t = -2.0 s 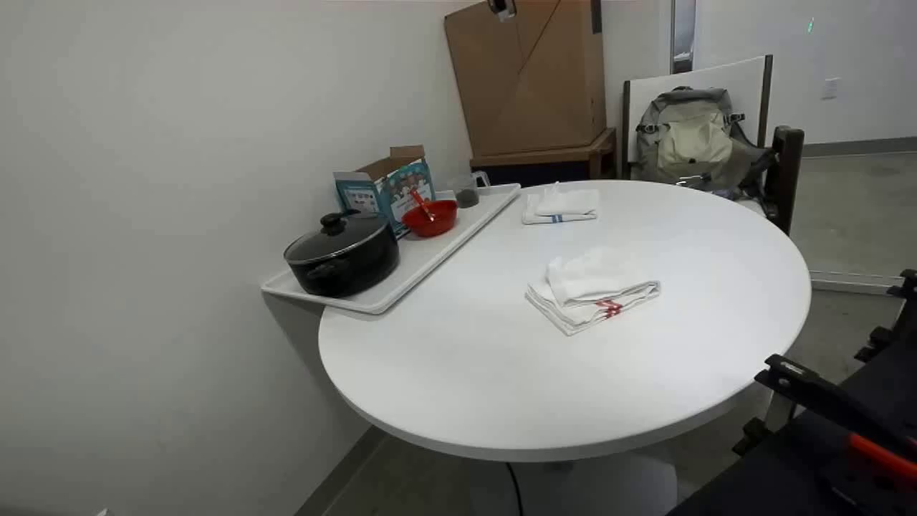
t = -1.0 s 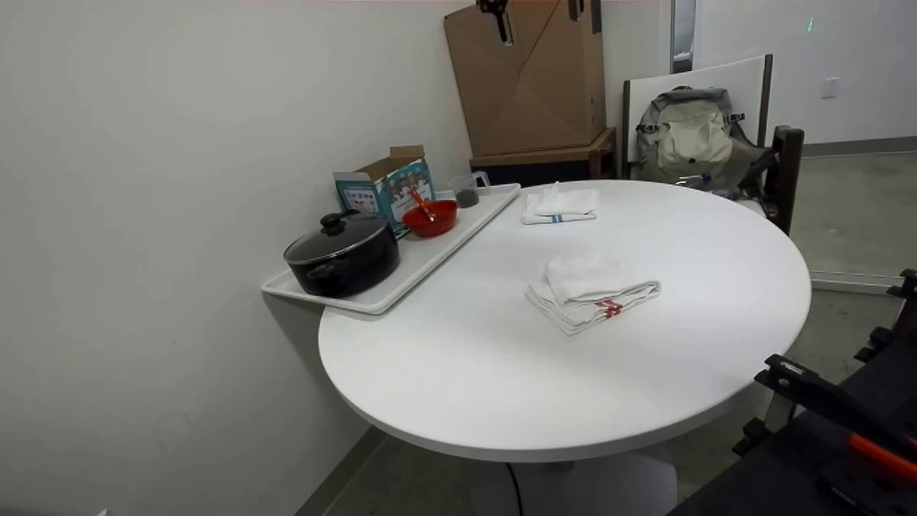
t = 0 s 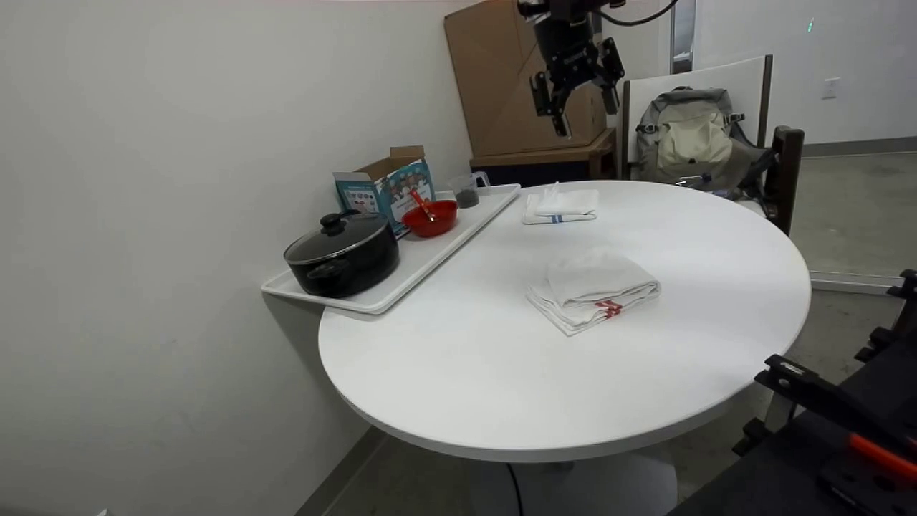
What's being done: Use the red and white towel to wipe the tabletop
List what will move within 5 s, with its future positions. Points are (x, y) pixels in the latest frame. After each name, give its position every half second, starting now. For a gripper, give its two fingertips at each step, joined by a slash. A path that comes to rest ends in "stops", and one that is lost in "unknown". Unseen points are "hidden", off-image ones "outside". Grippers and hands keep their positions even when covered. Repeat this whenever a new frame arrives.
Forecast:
white towel with red stripes: (592, 290) (592, 290) (592, 290) (592, 290) (592, 290) (592, 290) (592, 290) (595, 285) (603, 264) (599, 248) (580, 246)
gripper: (614, 114)/(572, 139) (620, 156)/(589, 184) (602, 189)/(578, 218) (603, 212)/(582, 241) (602, 238)/(584, 267) (600, 260)/(585, 290) (595, 275)/(589, 288) (594, 276)/(593, 278) (605, 251)/(603, 254) (607, 241)/(605, 243) (588, 227)/(586, 230)

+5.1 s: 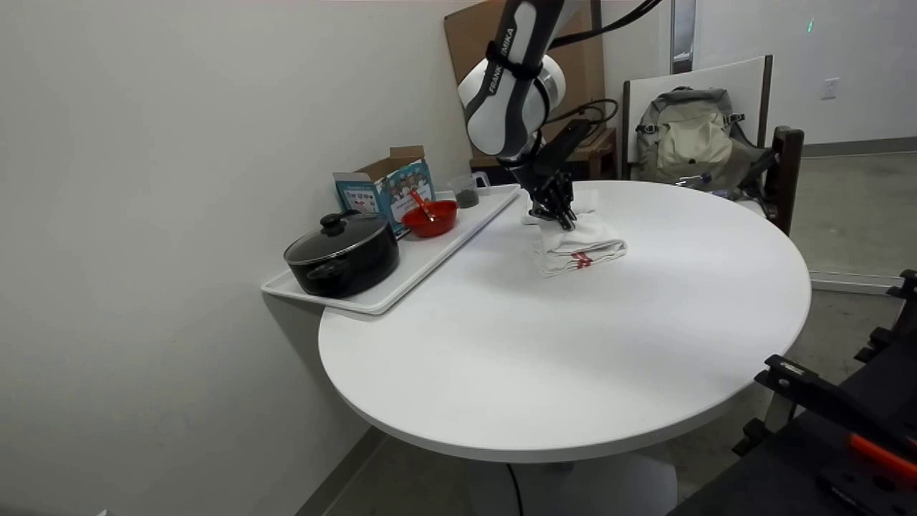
white towel with red stripes: (575, 245) (539, 264) (506, 285) (464, 340) (528, 351) (619, 308) (658, 271) (681, 250) (698, 258) (685, 295) (640, 326)
gripper: (575, 224)/(573, 227) (547, 255)/(546, 258) (510, 278)/(508, 281) (460, 326)/(459, 329) (503, 343)/(504, 346) (603, 291)/(607, 295) (650, 242)/(652, 244) (685, 211)/(686, 214) (717, 233)/(719, 236) (699, 276)/(702, 279) (646, 304)/(649, 307)

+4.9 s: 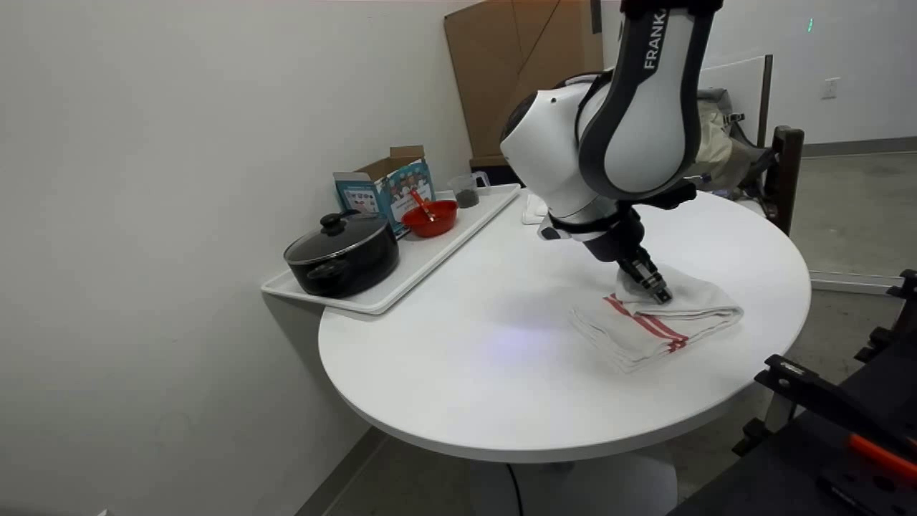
white towel with red stripes: (653, 317) (604, 352) (536, 330) (551, 300) (577, 268) (604, 237) (646, 250) (688, 267) (656, 308) (573, 324) (527, 305)
gripper: (661, 296)/(663, 299) (608, 324)/(611, 327) (537, 304)/(539, 307) (517, 268)/(518, 272) (554, 241)/(555, 244) (613, 218)/(613, 220) (679, 214)/(680, 216) (709, 249)/(711, 251) (674, 290)/(677, 293) (580, 303)/(582, 307) (531, 286)/(533, 290)

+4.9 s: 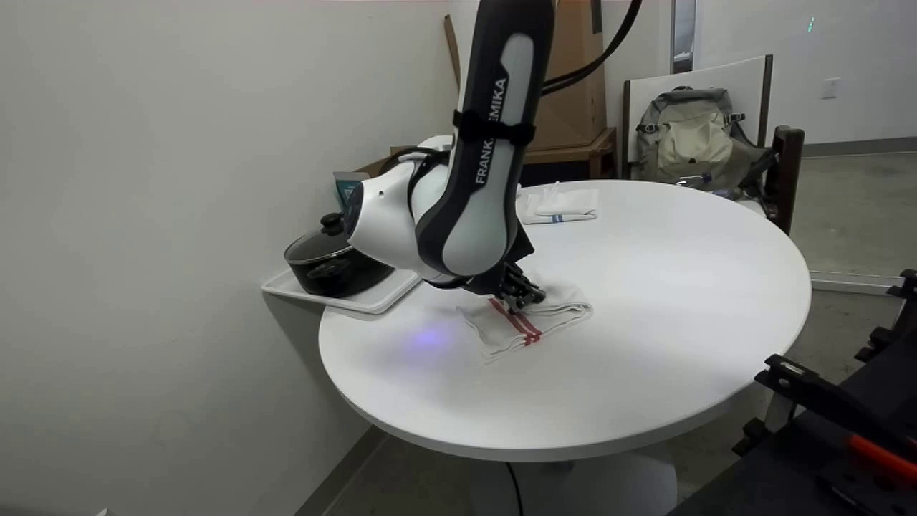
white towel with red stripes: (526, 315) (532, 276) (557, 241) (602, 228) (627, 244) (635, 281) (612, 322) (559, 327) (532, 286) (568, 250) (614, 231)
gripper: (539, 293)/(540, 297) (531, 259)/(532, 263) (574, 225)/(575, 228) (626, 213)/(627, 216) (644, 227)/(645, 229) (653, 259)/(656, 261) (625, 304)/(629, 307) (555, 302)/(558, 305) (539, 266)/(541, 270) (585, 231)/(587, 234) (631, 215)/(632, 218)

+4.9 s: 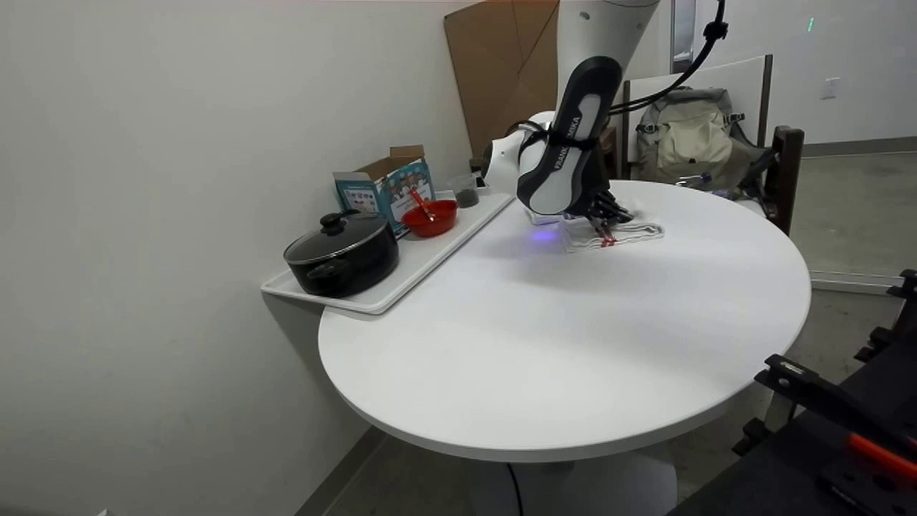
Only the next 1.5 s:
white towel with red stripes: (613, 228) (620, 253) (627, 279) (628, 281)
gripper: (628, 215)/(629, 218) (640, 230)/(642, 233) (643, 259)/(651, 276) (657, 212)/(652, 245)

